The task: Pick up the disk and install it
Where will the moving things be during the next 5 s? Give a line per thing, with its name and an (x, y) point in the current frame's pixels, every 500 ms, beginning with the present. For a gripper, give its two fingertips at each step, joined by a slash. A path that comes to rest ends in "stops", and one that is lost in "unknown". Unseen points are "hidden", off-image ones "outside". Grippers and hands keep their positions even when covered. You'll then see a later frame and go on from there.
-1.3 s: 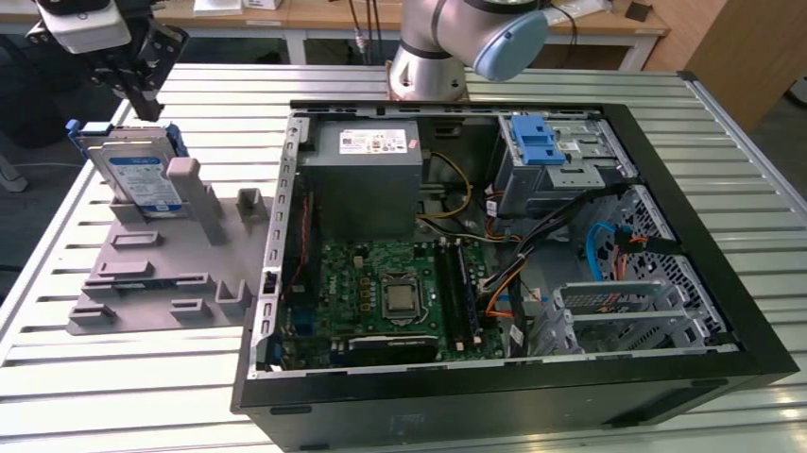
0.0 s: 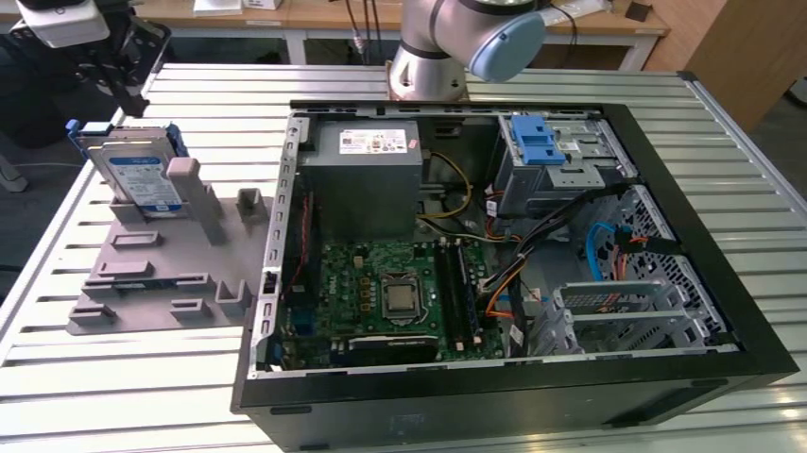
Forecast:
gripper: (143, 116)/(142, 116) (135, 117)/(135, 117) (127, 118)/(126, 118) (121, 117)/(121, 117) (116, 114)/(116, 114) (108, 114)/(108, 114) (100, 114)/(100, 114) (95, 115)/(95, 115) stops

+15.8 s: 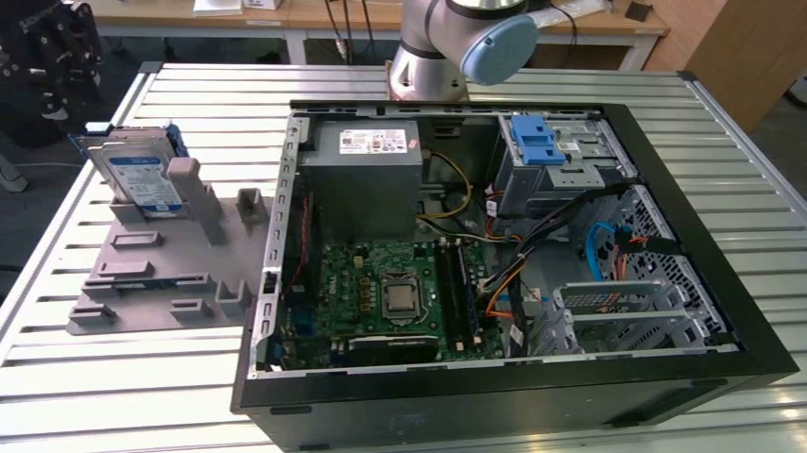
gripper: (101, 115)/(84, 136) (102, 113)/(80, 141) (104, 115)/(83, 143) (108, 118)/(87, 146) (109, 120)/(89, 148) (109, 122)/(91, 149) (111, 125)/(93, 153) (113, 130)/(95, 157) (114, 135)/(99, 158) stops

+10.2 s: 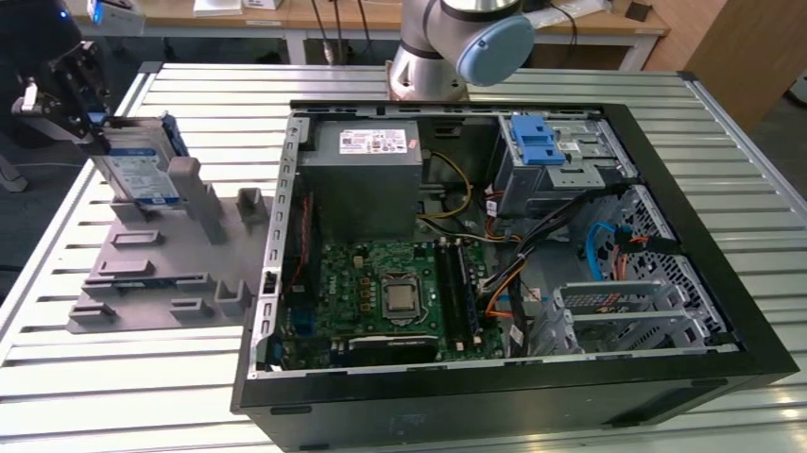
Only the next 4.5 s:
hard disk in blue caddy: (136, 162) (133, 156) (132, 154) (131, 152) (130, 150) (129, 149) (128, 147) (128, 145) stops
gripper: (112, 142)/(104, 156) (109, 137)/(101, 152) (107, 133)/(98, 148) (106, 132)/(97, 147) (106, 131)/(97, 146) (104, 129)/(96, 144) (103, 127)/(94, 141) (102, 124)/(93, 139) stops

